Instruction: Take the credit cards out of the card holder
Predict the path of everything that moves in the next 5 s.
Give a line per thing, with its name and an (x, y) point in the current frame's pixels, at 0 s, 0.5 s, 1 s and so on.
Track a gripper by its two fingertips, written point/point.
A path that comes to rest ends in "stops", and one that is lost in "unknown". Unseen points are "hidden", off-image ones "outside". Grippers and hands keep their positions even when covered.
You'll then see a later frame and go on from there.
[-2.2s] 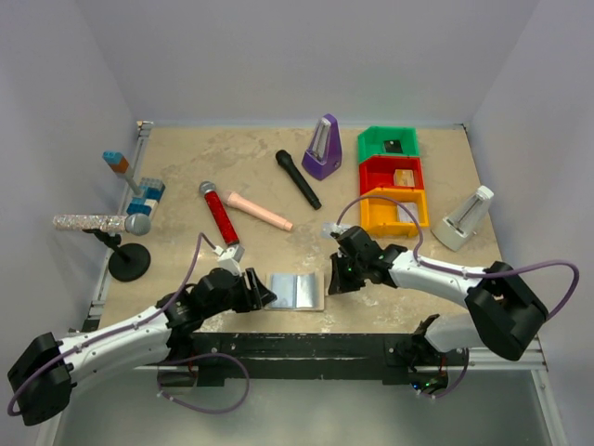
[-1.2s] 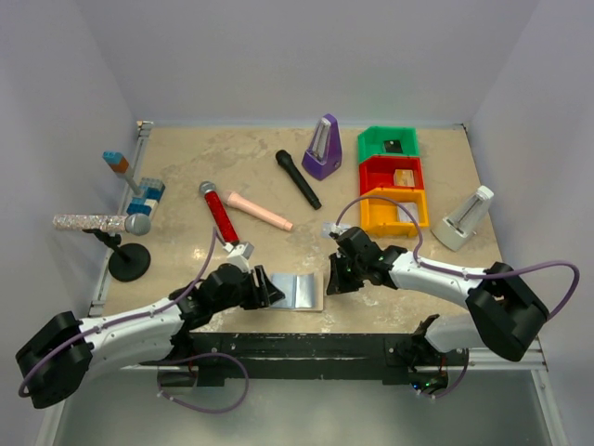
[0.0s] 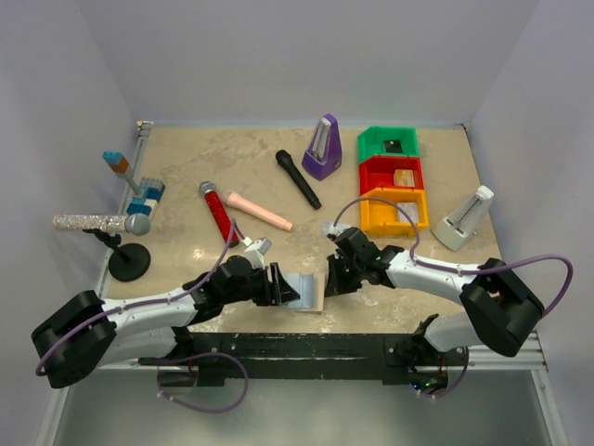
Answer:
robot's left gripper: (287, 295)/(299, 295) (307, 299)/(318, 301) (315, 295)/(327, 299) (286, 280)/(298, 284) (274, 284)/(279, 285) (274, 287)/(276, 287) (271, 290)/(272, 290) (272, 285)/(274, 285) (272, 289)/(274, 289) stops
robot's right gripper: (327, 294)/(327, 294) (329, 295)/(329, 295) (331, 297)/(331, 297) (336, 289)/(345, 287) (303, 289)/(306, 289) (296, 293)/(298, 293) (296, 295)/(300, 295) (294, 294)/(299, 295) (293, 293)/(299, 294) (292, 291)/(298, 293) (291, 289)/(296, 291)

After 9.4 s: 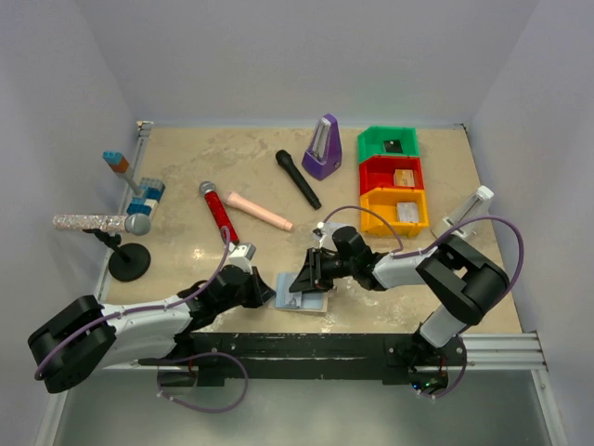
silver credit card: (292, 291) (295, 291) (297, 292) (298, 292) (301, 290) (312, 288) (321, 282) (319, 304) (316, 318) (314, 317) (309, 307)
robot's left gripper: (273, 292)/(273, 292) (274, 291)/(274, 291) (274, 291)/(274, 291) (274, 291)/(274, 291) (274, 291)/(274, 291) (272, 292)/(272, 292) (271, 272)/(286, 275) (294, 278)/(300, 292) (301, 292)/(303, 305) (305, 302)/(305, 306) (303, 300)/(303, 300)
robot's right gripper: (290, 290)/(294, 291) (293, 289)/(297, 290) (298, 291)/(302, 292) (300, 291)/(302, 291) (304, 290)/(304, 290) (315, 290)/(315, 290) (325, 281)/(325, 281) (326, 311)/(326, 311) (322, 317)/(322, 317) (319, 316)/(319, 316) (317, 315)/(321, 304)

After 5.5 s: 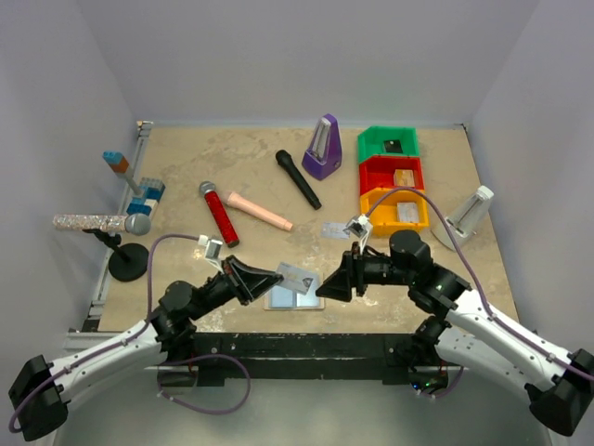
silver credit card: (296, 278) (291, 264) (290, 260) (292, 260) (301, 258) (318, 251) (333, 245) stops
robot's left gripper: (282, 274)/(282, 274) (276, 260)/(276, 260) (277, 259)/(277, 259) (278, 259)/(278, 259) (267, 256)/(275, 262) (246, 267)/(265, 268) (241, 274)/(260, 274) (242, 277)/(261, 277) stops
robot's right gripper: (316, 291)/(323, 283) (304, 276)/(309, 271) (302, 272)/(305, 269) (301, 268)/(301, 267) (318, 256)/(318, 256) (341, 255)/(341, 255) (340, 250)/(340, 250) (338, 251)/(338, 251) (338, 249)/(341, 250) (339, 245)/(347, 248) (337, 248)/(348, 247)

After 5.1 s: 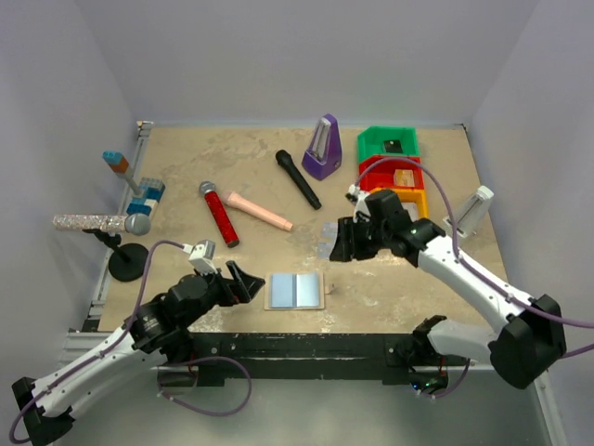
robot's left gripper: (240, 281)/(263, 280) (252, 290)/(272, 290) (256, 292)/(275, 291) (258, 293)/(277, 292) (262, 290)/(282, 289) (265, 290)/(284, 289) (265, 292)/(285, 292) (265, 294)/(285, 294) (272, 296)/(290, 296) (277, 298)/(295, 300) (291, 291)/(307, 294)
robot's right gripper: (332, 257)/(344, 255) (331, 290)/(347, 287) (329, 289)/(339, 287) (331, 287)/(332, 287) (327, 294)/(328, 294) stops

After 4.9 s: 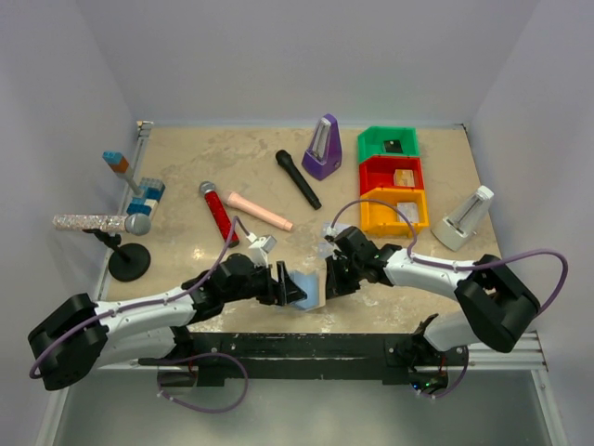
robot's left gripper: (290, 292)/(306, 294) (295, 291)/(311, 294) (295, 290)/(311, 293) (272, 278)/(287, 280) (264, 287)/(265, 287) (263, 292)/(263, 292) (265, 287)/(265, 287) (256, 292)/(256, 292) stops
robot's right gripper: (325, 297)/(325, 297) (323, 296)/(323, 296) (323, 298)/(329, 297) (324, 285)/(332, 282) (295, 291)/(301, 289) (288, 291)/(294, 291) (288, 290)/(295, 290) (276, 293)/(285, 292) stops

